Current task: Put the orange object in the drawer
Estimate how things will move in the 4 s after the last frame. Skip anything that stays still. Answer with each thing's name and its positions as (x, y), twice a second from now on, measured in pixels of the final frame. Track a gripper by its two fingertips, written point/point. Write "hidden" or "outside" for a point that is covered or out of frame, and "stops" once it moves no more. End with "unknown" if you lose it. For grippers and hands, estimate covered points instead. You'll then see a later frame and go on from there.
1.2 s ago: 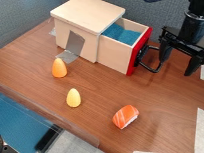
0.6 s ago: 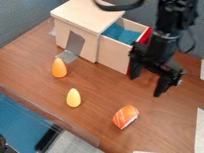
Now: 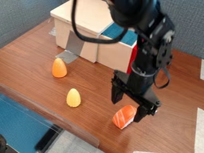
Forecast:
orange salmon sushi toy: (126, 117) (126, 116) (130, 97) (131, 56) (128, 29) (123, 31) (122, 40) (125, 42) (125, 42)
black robot gripper: (114, 103)/(136, 122) (114, 112)/(133, 129) (121, 94)/(136, 105) (123, 55)/(138, 63) (120, 29)/(135, 36) (115, 31)/(128, 37) (112, 38)/(128, 45) (113, 31)/(133, 40) (116, 14)/(138, 21)

